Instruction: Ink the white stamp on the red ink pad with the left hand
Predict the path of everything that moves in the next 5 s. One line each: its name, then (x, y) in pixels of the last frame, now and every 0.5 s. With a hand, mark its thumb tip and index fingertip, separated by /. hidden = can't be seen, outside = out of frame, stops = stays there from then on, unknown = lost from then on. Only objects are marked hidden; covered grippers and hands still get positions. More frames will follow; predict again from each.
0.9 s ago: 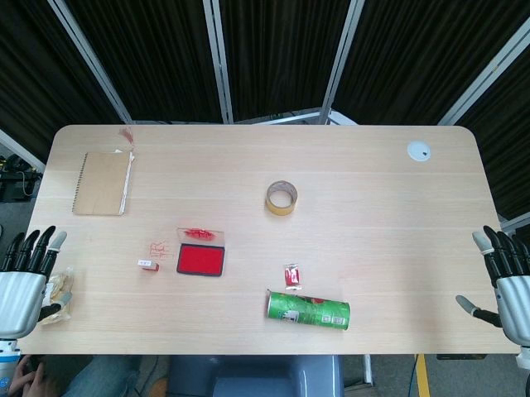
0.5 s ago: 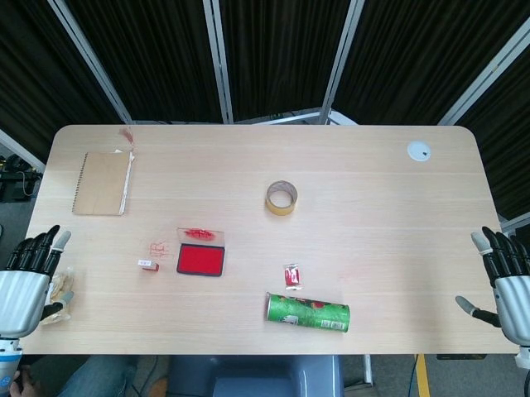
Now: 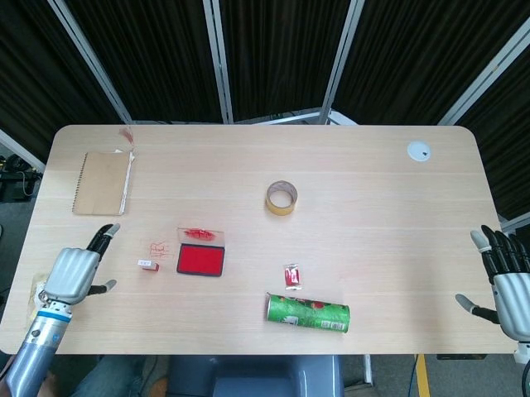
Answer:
small white stamp with red base: (148, 265) (148, 265) (148, 265) (148, 265) (148, 265) (150, 264) (163, 260) (181, 256) (192, 257) (194, 259) (195, 260)
left robot hand: (114, 282)/(118, 225) (138, 276)/(143, 244) (142, 272)/(148, 250) (147, 269)/(152, 254) (147, 268)/(151, 257) (148, 267)/(150, 258) (161, 264)/(162, 254) (179, 259)/(180, 249) (191, 261)/(193, 250) (195, 263)/(197, 252) (195, 263)/(197, 252)
right robot hand: (457, 296)/(472, 232) (458, 295)/(473, 232) (459, 295)/(473, 232) (460, 294)/(475, 231) (461, 294)/(476, 230) (461, 293)/(477, 229) (462, 292)/(478, 229) (466, 290)/(484, 227) (469, 289)/(488, 226) stops

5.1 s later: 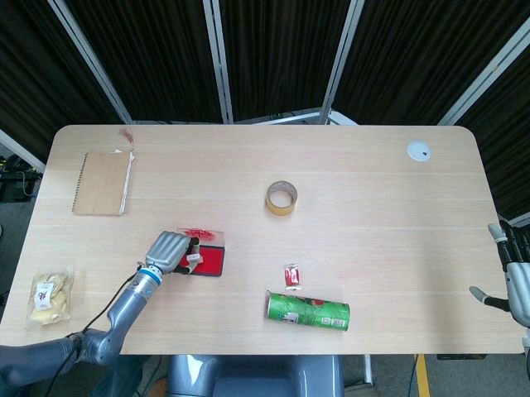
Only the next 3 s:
small white stamp with red base: (195, 260) (189, 256) (170, 251) (155, 255) stops
left robot hand: (195, 263)/(197, 252) (189, 260)/(190, 249) (169, 256)/(169, 245) (153, 260)/(154, 248) (155, 264)/(157, 251) (153, 265)/(157, 243) (118, 254)/(116, 195)

